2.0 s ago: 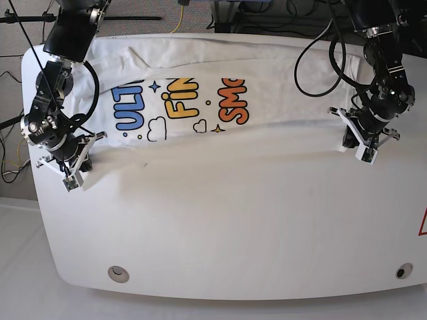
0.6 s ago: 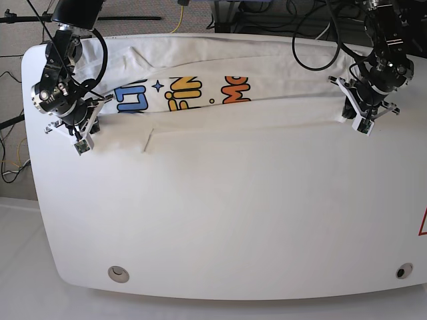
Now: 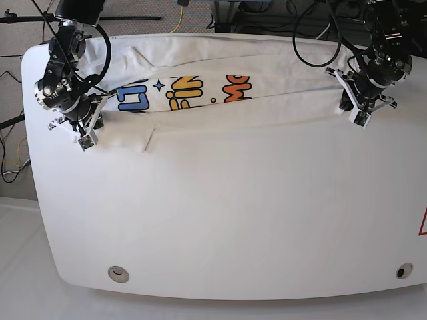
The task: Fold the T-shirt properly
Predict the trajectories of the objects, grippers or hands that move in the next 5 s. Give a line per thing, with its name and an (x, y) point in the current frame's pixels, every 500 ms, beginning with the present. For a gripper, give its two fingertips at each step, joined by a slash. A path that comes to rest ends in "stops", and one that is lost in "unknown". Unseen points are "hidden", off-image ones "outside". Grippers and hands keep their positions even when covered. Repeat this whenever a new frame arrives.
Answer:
white printed T-shirt: (210, 85) (213, 84) (213, 83) (213, 83) (213, 83) (213, 83) (213, 83) (211, 89) (218, 93) (224, 98) (221, 99)
robot's left gripper: (344, 110)/(343, 110) (349, 113)/(348, 112) (357, 121)/(349, 116) (367, 122)/(354, 115) (367, 132)/(346, 122) (344, 120)/(328, 113) (348, 124)/(344, 123) (345, 115)/(344, 114) (347, 116)/(347, 116) (350, 124)/(349, 124) (351, 125)/(350, 125)
robot's right gripper: (99, 127)/(99, 127) (105, 124)/(91, 130) (107, 124)/(87, 133) (103, 125)/(82, 134) (108, 131)/(87, 139) (127, 118)/(106, 125) (126, 115)/(105, 121) (123, 122)/(121, 123) (142, 131)/(140, 132) (138, 125)/(135, 125) (128, 121)/(126, 122)

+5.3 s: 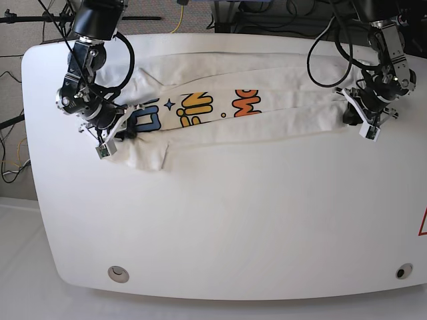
robot's left gripper: (349, 124)/(346, 123) (348, 126)/(347, 125) (354, 129)/(353, 129) (351, 133)/(349, 132) (353, 127)/(351, 126) (357, 130)/(355, 129) (376, 138)/(366, 134) (378, 139)/(353, 131) (378, 139)/(362, 134) (375, 136)/(359, 130) (372, 132)/(365, 130)
robot's right gripper: (134, 133)/(130, 134) (130, 133)/(123, 135) (125, 128)/(116, 131) (121, 140)/(113, 143) (123, 148)/(118, 149) (122, 144)/(111, 148) (118, 158)/(102, 164) (128, 150)/(114, 157) (121, 158)/(106, 163) (117, 147)/(103, 151) (136, 152)/(122, 155)

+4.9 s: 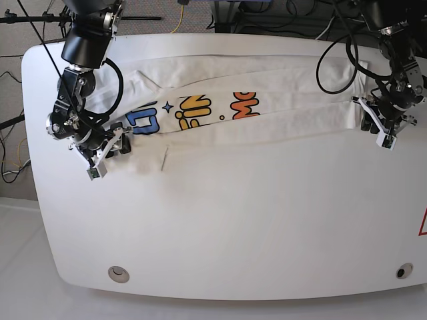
white printed T-shirt: (218, 103) (234, 101) (233, 103) (232, 103) (233, 104) stops
robot's left gripper: (371, 133)/(365, 131) (375, 137)/(364, 133) (375, 139)/(363, 135) (375, 135)/(362, 129) (378, 125)/(365, 119) (377, 124)/(364, 118) (361, 125)/(351, 120) (347, 128)/(342, 125) (366, 131)/(352, 124) (368, 131)/(350, 121) (353, 136)/(344, 131)
robot's right gripper: (131, 149)/(117, 153) (148, 158)/(134, 160) (149, 159)/(127, 163) (146, 157)/(130, 160) (150, 155)/(130, 159) (158, 159)/(138, 162) (153, 162)/(146, 163) (148, 161)/(129, 166) (123, 160)/(111, 162) (136, 147)/(131, 149) (141, 145)/(136, 147)

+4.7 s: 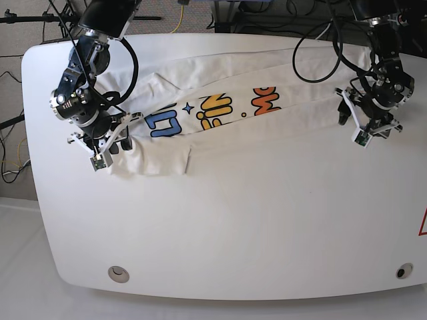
white printed T-shirt: (235, 101) (235, 101) (236, 103) (237, 107) (231, 112) (208, 120) (208, 120) (208, 120) (211, 119) (212, 121) (214, 130)
robot's left gripper: (361, 137)/(342, 126) (349, 142)/(346, 140) (346, 145)/(343, 143) (349, 142)/(324, 126) (335, 128)/(335, 127) (331, 138)/(330, 137) (343, 144)/(332, 137) (357, 138)/(345, 131) (352, 111)/(341, 105) (342, 106)/(340, 105) (342, 135)/(341, 134)
robot's right gripper: (131, 149)/(120, 152) (144, 138)/(142, 139) (149, 136)/(146, 137) (172, 150)/(170, 150) (165, 159)/(163, 160) (137, 165)/(135, 165) (147, 152)/(145, 153) (126, 161)/(124, 162) (116, 147)/(114, 147) (118, 141)/(118, 141) (118, 137)/(118, 137)

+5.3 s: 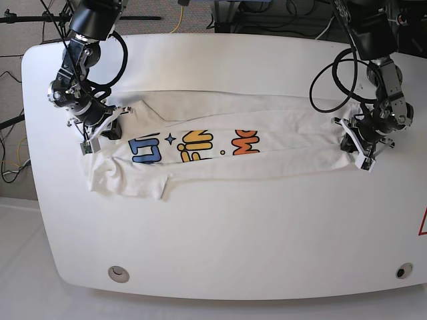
robot's left gripper: (346, 147)/(345, 146) (340, 156)/(339, 156) (351, 164)/(350, 164) (386, 196)/(385, 196) (401, 161)/(392, 159) (398, 134)/(389, 132) (403, 129)/(393, 127) (403, 129)/(394, 127) (403, 130)/(394, 127) (403, 130)/(394, 127) (398, 132)/(389, 129)
robot's right gripper: (120, 133)/(120, 133) (123, 129)/(123, 129) (120, 132)/(113, 132) (112, 158)/(85, 160) (120, 172)/(96, 173) (120, 184)/(97, 184) (124, 180)/(102, 179) (122, 181)/(104, 180) (118, 181)/(118, 181) (113, 186)/(113, 186) (112, 172)/(112, 172)

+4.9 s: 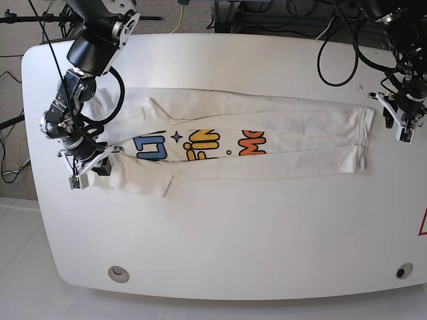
white printed T-shirt: (223, 136) (223, 136) (223, 136) (223, 136) (223, 136) (223, 136) (219, 133) (217, 130) (216, 128) (213, 123) (211, 120)
robot's left gripper: (400, 131)/(391, 129) (398, 131)/(389, 129) (398, 130)/(389, 128) (398, 130)/(389, 128) (398, 126)/(389, 123) (398, 127)/(389, 124) (398, 127)/(389, 124) (397, 127)/(388, 125) (393, 126)/(384, 123) stops
robot's right gripper: (109, 175)/(109, 175) (115, 171)/(113, 171) (127, 171)/(105, 171) (132, 170)/(116, 170) (133, 168)/(122, 168) (128, 167)/(127, 167) (120, 161)/(119, 161) (123, 152)/(122, 152) (123, 138)/(122, 138) (118, 121)/(117, 121) (124, 108)/(123, 108)

